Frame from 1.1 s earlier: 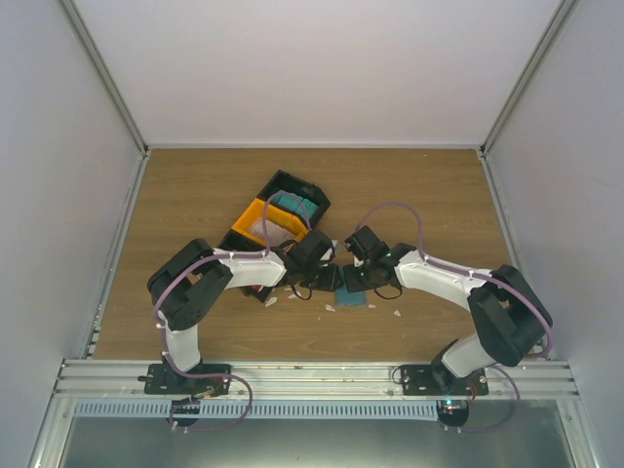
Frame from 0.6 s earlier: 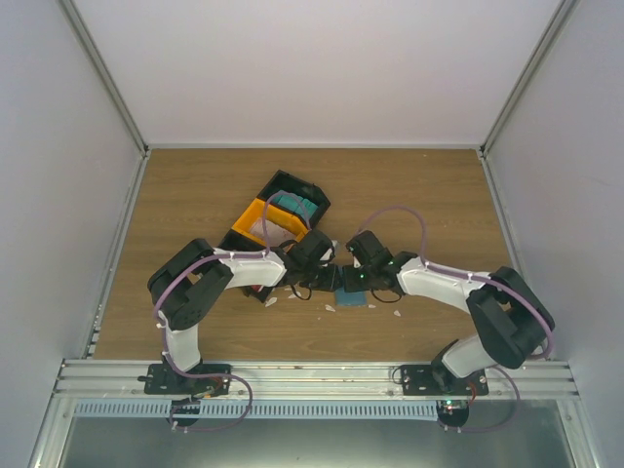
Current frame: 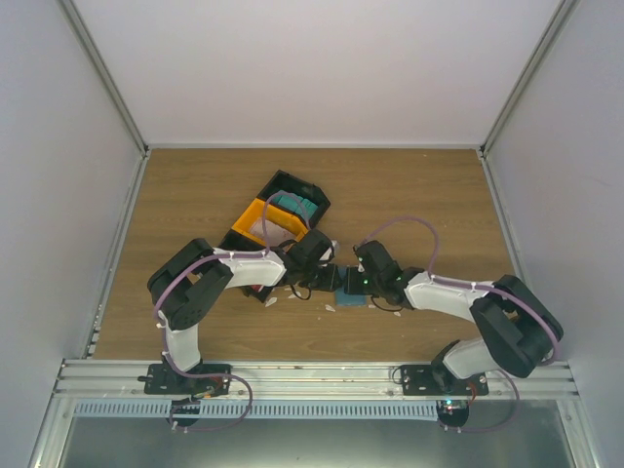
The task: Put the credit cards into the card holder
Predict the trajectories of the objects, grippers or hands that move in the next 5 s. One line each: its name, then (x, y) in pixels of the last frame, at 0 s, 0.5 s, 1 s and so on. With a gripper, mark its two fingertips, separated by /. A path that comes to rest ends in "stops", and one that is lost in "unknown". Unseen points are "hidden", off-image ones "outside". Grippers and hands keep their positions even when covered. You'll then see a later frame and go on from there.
robot's right gripper: (346, 283)/(346, 283) (350, 288)/(351, 288) (352, 285)/(357, 286) (357, 290)/(362, 290) (358, 286)/(363, 287) (355, 285)/(361, 285) (354, 287)/(359, 287) stops

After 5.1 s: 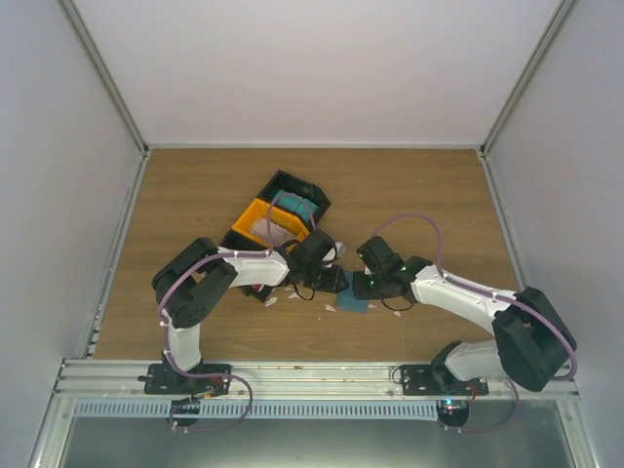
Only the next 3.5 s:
robot's left gripper: (339, 285)/(348, 286) (339, 287)/(349, 288) (339, 287)/(348, 289) (339, 287)/(348, 289) (339, 287)/(348, 289) (339, 288)/(348, 289) (338, 287)/(347, 289) (332, 263)/(349, 268)
robot's right gripper: (355, 289)/(360, 289) (354, 294)/(360, 294) (356, 291)/(362, 291) (357, 292)/(361, 292) (356, 290)/(361, 290) (357, 291)/(358, 291) (356, 290)/(357, 290) (363, 255)/(373, 255)

